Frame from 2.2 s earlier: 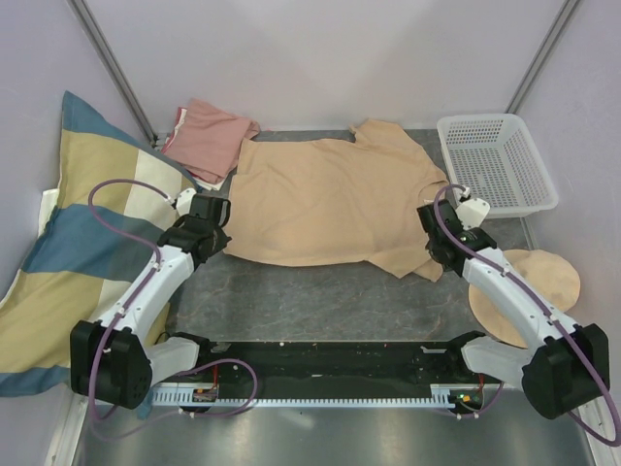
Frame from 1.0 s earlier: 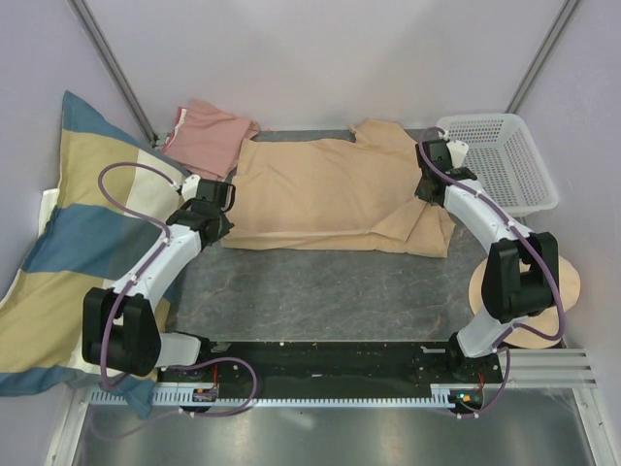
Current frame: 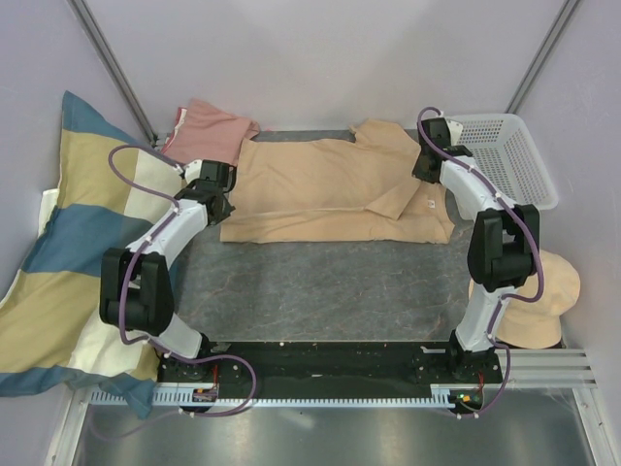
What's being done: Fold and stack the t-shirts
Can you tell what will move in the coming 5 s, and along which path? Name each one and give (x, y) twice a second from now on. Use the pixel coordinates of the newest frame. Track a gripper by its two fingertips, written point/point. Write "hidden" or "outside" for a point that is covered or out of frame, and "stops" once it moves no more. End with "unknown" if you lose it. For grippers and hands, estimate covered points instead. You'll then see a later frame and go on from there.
robot's left gripper: (219, 216)/(219, 216) (224, 203)/(224, 203) (227, 201)/(227, 201) (228, 202)/(228, 202) (201, 192)/(228, 176) (199, 237)/(225, 220) (201, 244)/(227, 226) (202, 244)/(228, 227) (202, 245)/(228, 227) (202, 245)/(228, 227) (207, 241)/(228, 228)
robot's right gripper: (427, 177)/(427, 177) (429, 177)/(429, 177) (432, 177)/(432, 177) (434, 179)/(434, 179) (438, 171)/(449, 175) (440, 200)/(452, 205) (437, 220)/(458, 229) (435, 228)/(455, 236) (433, 227)/(453, 235) (433, 229)/(449, 235) (439, 231)/(440, 231)

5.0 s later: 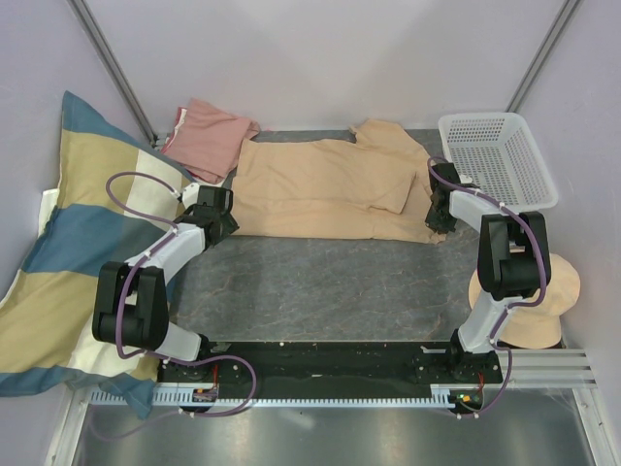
robot's left gripper: (207, 242)/(228, 228) (214, 230)/(232, 219) (218, 222)/(234, 213) (221, 223)/(233, 217) (227, 222)/(229, 220) (228, 224)/(228, 224) (227, 232)/(227, 232) stops
robot's right gripper: (439, 231)/(440, 231) (439, 231)/(440, 231) (439, 231)/(440, 231) (439, 231)/(440, 231) (439, 231)/(440, 231) (440, 233)/(441, 233) (447, 234)/(448, 235) (447, 237)/(450, 239) (445, 236)/(453, 240) (446, 235)/(453, 238) (452, 236)/(452, 236)

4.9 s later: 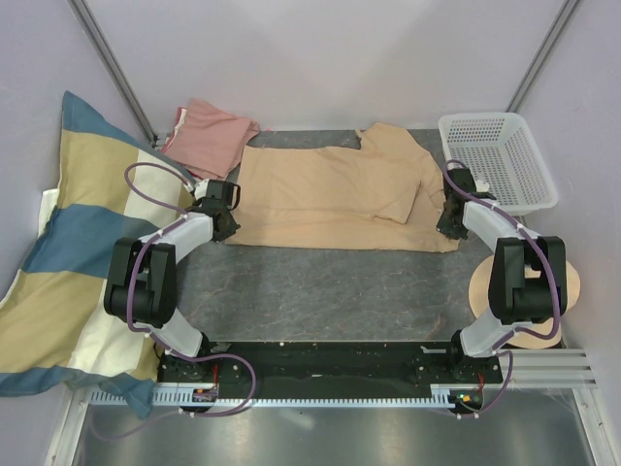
tan t-shirt: (343, 194) (345, 194) (345, 199) (345, 206) (345, 210) (344, 212) (343, 215) stops
robot's left gripper: (226, 233)/(226, 233) (224, 236)/(224, 236) (222, 239)/(222, 239) (219, 246)/(219, 246) (217, 248)/(217, 248) (215, 250)/(215, 250) (214, 252)/(214, 252) (199, 241)/(224, 221) (203, 238)/(227, 218) (203, 243)/(228, 223) (203, 243)/(228, 224)
robot's right gripper: (451, 236)/(451, 236) (459, 236)/(459, 236) (462, 243)/(462, 243) (457, 260)/(457, 260) (455, 267)/(455, 267) (457, 272)/(457, 272) (453, 281)/(456, 285) (443, 253)/(465, 271) (397, 247)/(417, 257) (388, 247)/(409, 256) (390, 255)/(412, 264)

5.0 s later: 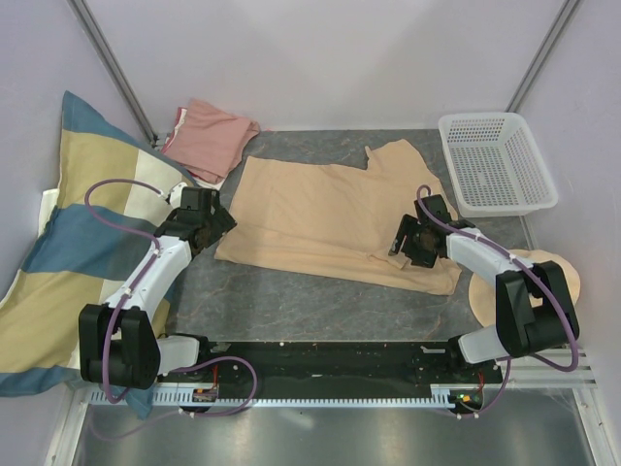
robot's right gripper: (390, 253)/(412, 262) (400, 260)/(401, 260) (395, 254)/(395, 254) (382, 246)/(382, 246) (377, 230)/(377, 231) (367, 204)/(378, 207) (376, 216)/(392, 221) (371, 231)/(387, 236) (363, 235)/(379, 240) (361, 219)/(377, 223) (369, 213)/(387, 216)

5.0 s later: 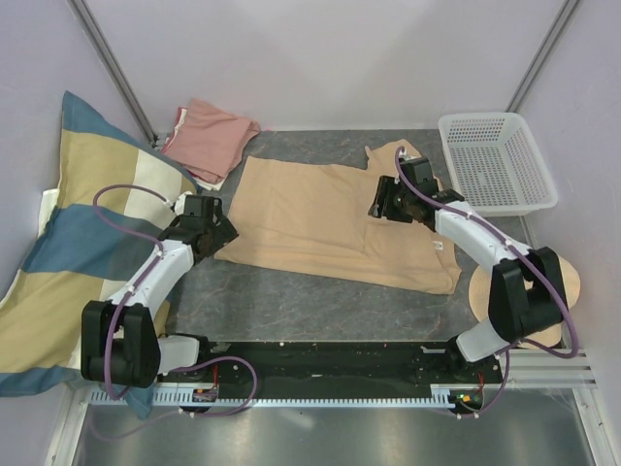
tan t-shirt: (343, 217) (343, 217) (342, 219) (341, 222) (338, 226) (335, 231) (334, 232) (334, 232) (334, 232) (334, 233) (337, 237)
robot's left gripper: (204, 253)/(230, 235) (206, 255)/(232, 237) (217, 265)/(234, 252) (226, 258)/(226, 258) (220, 280)/(220, 280) (217, 293)/(217, 293) (216, 294)/(216, 294) (205, 291)/(226, 266) (204, 282)/(227, 258) stops
robot's right gripper: (369, 213)/(387, 216) (350, 232)/(368, 231) (353, 237)/(371, 235) (353, 237)/(372, 236) (353, 237)/(372, 236) (357, 238)/(376, 237) (393, 249)/(415, 252) (397, 254)/(419, 258) (399, 275)/(421, 281) (385, 255)/(406, 260) (391, 278)/(411, 286)

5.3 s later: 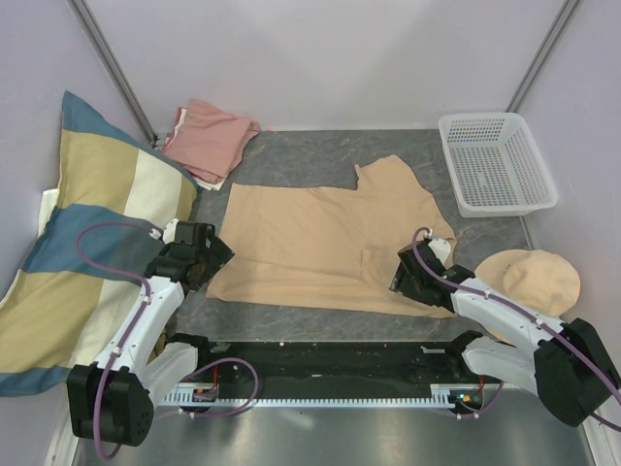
robot's left gripper: (204, 278)/(228, 255) (213, 270)/(237, 250) (224, 280)/(250, 263) (223, 292)/(248, 273) (220, 282)/(246, 262) (221, 248)/(249, 230) (220, 257)/(248, 240) (220, 263)/(248, 246) (220, 263)/(248, 247) (220, 263)/(247, 247) (220, 216)/(250, 203)
robot's right gripper: (394, 286)/(414, 294) (385, 247)/(407, 255) (388, 254)/(410, 261) (387, 255)/(409, 262) (382, 244)/(407, 250) (383, 148)/(406, 155) (368, 155)/(388, 158) (371, 158)/(392, 161) (384, 160)/(392, 161) stops

